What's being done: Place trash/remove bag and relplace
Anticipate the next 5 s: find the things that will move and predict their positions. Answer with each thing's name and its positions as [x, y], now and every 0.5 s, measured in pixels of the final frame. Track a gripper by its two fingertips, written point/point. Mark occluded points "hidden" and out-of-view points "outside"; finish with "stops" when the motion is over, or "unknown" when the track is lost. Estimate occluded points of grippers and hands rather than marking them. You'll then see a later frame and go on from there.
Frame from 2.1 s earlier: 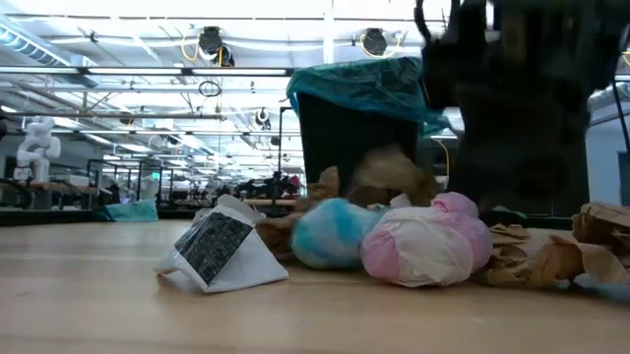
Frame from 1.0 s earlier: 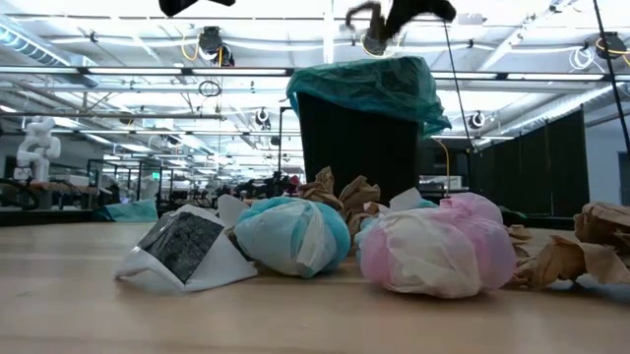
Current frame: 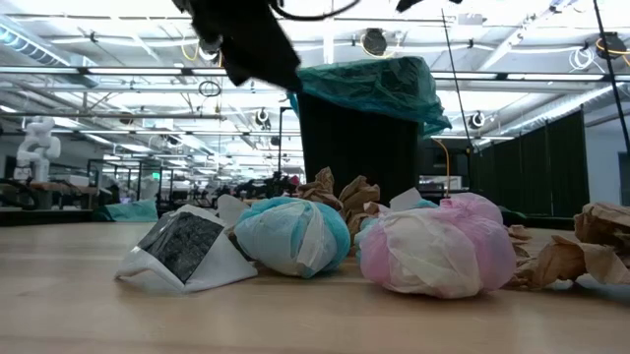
pale paper scrap: [405, 204] [405, 204] [405, 204] [405, 204] [405, 204] [405, 204] [392, 205] [391, 209] [398, 212] stops
small pink wad: hidden hidden hidden [366, 216] [366, 216] [366, 216] [350, 219] [341, 220] stops
robot's left gripper: [297, 86]/[294, 65] [330, 175]/[328, 166] [336, 161]/[336, 161] outside [343, 63]/[343, 62] outside outside outside [267, 25]/[267, 15] [297, 79]/[301, 71] [308, 80]/[313, 72]
robot's right gripper: outside/[400, 11] outside outside outside/[478, 7] [423, 90]/[439, 108] [391, 143]/[410, 164] [364, 227]/[389, 241] [348, 114]/[348, 114] [395, 32]/[395, 32] [386, 99]/[386, 99] [382, 114]/[382, 114]

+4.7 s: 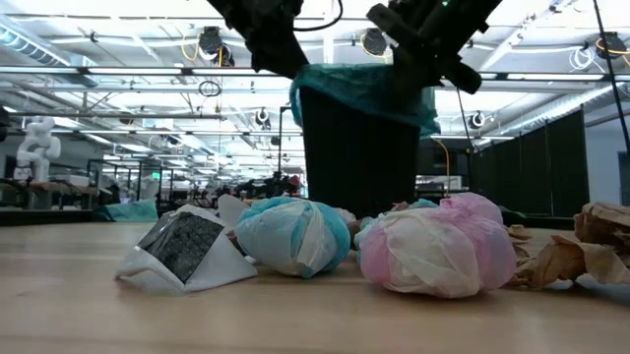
pale paper scrap: [398, 212] [398, 212] [398, 212] [397, 159] [396, 92] [388, 25] hidden hidden hidden hidden hidden
robot's left gripper: [305, 82]/[309, 73] [307, 57]/[312, 46] outside outside outside [235, 44]/[230, 25] [273, 122]/[270, 112] [290, 189]/[281, 195] [295, 227]/[291, 232] [305, 143]/[305, 143] [330, 6]/[330, 6]
robot's right gripper: [384, 107]/[384, 107] [383, 109]/[383, 109] [388, 120]/[401, 127] [393, 223]/[408, 216] [393, 168]/[393, 168] outside [346, 37]/[350, 43] outside/[358, 18] outside outside outside/[395, 9]

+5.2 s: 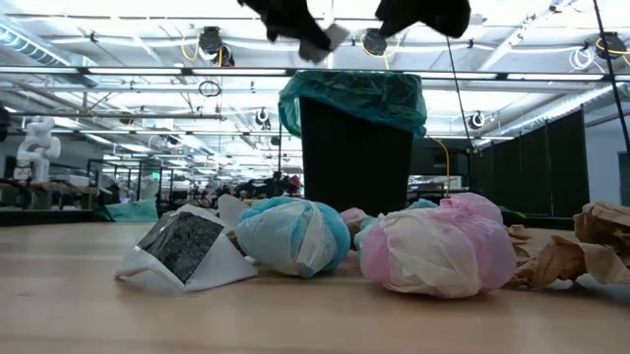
white and black wrapper: [187, 252] [187, 252] [187, 252] [187, 252] [187, 252] [187, 252] [187, 252] [153, 255] [130, 257] stops
small pink wad: [350, 220] [341, 216] [332, 211] [335, 127] hidden hidden hidden hidden hidden hidden hidden
white paper scrap: [234, 215] [234, 215] [234, 215] [234, 215] [234, 215] [234, 215] [234, 215] hidden hidden [334, 31] hidden
robot's left gripper: [328, 44]/[328, 44] [327, 26]/[327, 13] outside outside [250, 6]/outside [271, 81]/[261, 50] [288, 161]/[274, 145] [270, 269]/[261, 275] [303, 127]/[303, 126] [329, 23]/[329, 23] [336, 60]/[335, 50]
robot's right gripper: [381, 21]/[385, 35] [337, 116]/[349, 127] [339, 214]/[352, 212] [333, 153]/[334, 154] [372, 1]/[373, 1] [347, 47]/[355, 61] outside/[363, 10] outside outside outside [398, 7]/[397, 33]

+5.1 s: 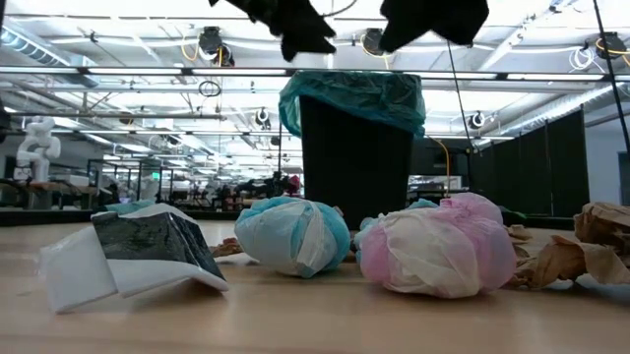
pink and white bundle: [438, 248] [438, 248] [409, 232] [444, 250] stops
light blue bundle: [402, 234] [402, 234] hidden [393, 215] [406, 207] [482, 224] [535, 222] hidden hidden hidden [600, 184]
long crumpled brown paper: [287, 240] [287, 240] [287, 240] [281, 238] [252, 225] [244, 232] stops
robot's left gripper: [332, 49]/[332, 35] outside outside outside [240, 45]/[231, 13] [225, 67]/[214, 38] [228, 69]/[217, 40] [226, 72]/[216, 43] [224, 72]/[212, 43] [224, 72]/[213, 44] [234, 69]/[226, 41]
robot's right gripper: [390, 17]/[390, 48] [432, 123]/[413, 158] [363, 231]/[364, 237] [348, 131]/[348, 131] [335, 81]/[337, 89] [455, 176]/[457, 179] [481, 203]/[498, 221] [505, 218]/[506, 218] outside outside [579, 192]/[582, 194]

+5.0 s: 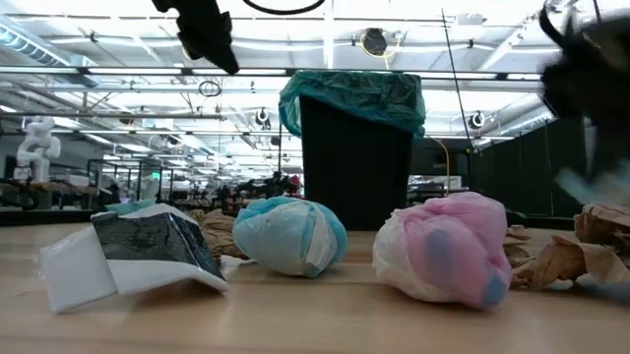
blue and white bundle: [289, 236] [289, 236] [289, 236] [289, 236] [289, 236] [289, 236] [289, 236] [289, 236] [289, 236] [293, 216] [301, 164]
light blue bundle: [600, 184] [417, 5] hidden hidden hidden hidden hidden hidden hidden hidden hidden
long crumpled brown paper: [241, 234] [241, 234] [241, 234] [241, 234] [241, 234] [244, 212] [261, 103] hidden hidden hidden hidden
robot's left gripper: [234, 69]/[226, 41] [266, 57]/[263, 27] [263, 54]/[259, 23] [252, 95]/[238, 56] [242, 186]/[222, 155] [235, 233]/[219, 214] [226, 191]/[226, 190] [317, 1]/[317, 1] [329, 67]/[330, 64] [286, 7]/outside outside
robot's right gripper: [579, 192]/[582, 194] [405, 9]/[406, 9] [353, 53]/[362, 66] outside/[369, 22] outside/[431, 12] outside/[452, 20] outside/[460, 10] outside/[462, 9] outside/[417, 35] [365, 60]/[358, 114] [301, 181]/[307, 210]

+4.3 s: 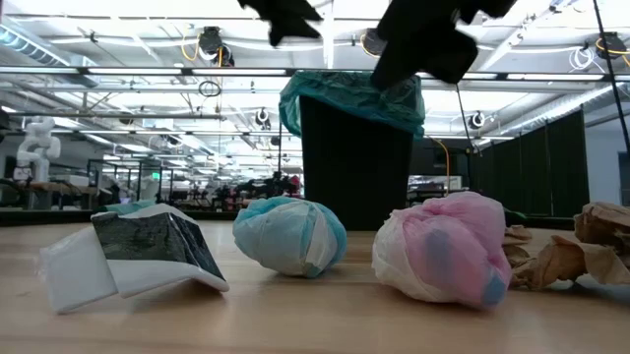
blue and white bundle: [289, 236] [298, 185] [306, 133] [324, 82] [365, 59] hidden hidden hidden hidden hidden hidden
large crumpled brown paper: [569, 252] [569, 252] [569, 252] [569, 252] [569, 252] [569, 252] [569, 252] [567, 250] [468, 101] [379, 37] hidden
robot's left gripper: [317, 35]/[318, 20] outside outside outside [221, 7]/outside [219, 65]/[188, 11] [254, 20]/outside outside outside outside outside
robot's right gripper: [384, 38]/[379, 84] [339, 130]/[335, 170] [282, 251]/[296, 268] [304, 31]/[305, 35] [349, 61]/[351, 63] [358, 34]/[362, 68] outside/[481, 12] outside/[601, 166] [529, 130]/[528, 134] [370, 3]/[370, 3] [342, 49]/[345, 62]

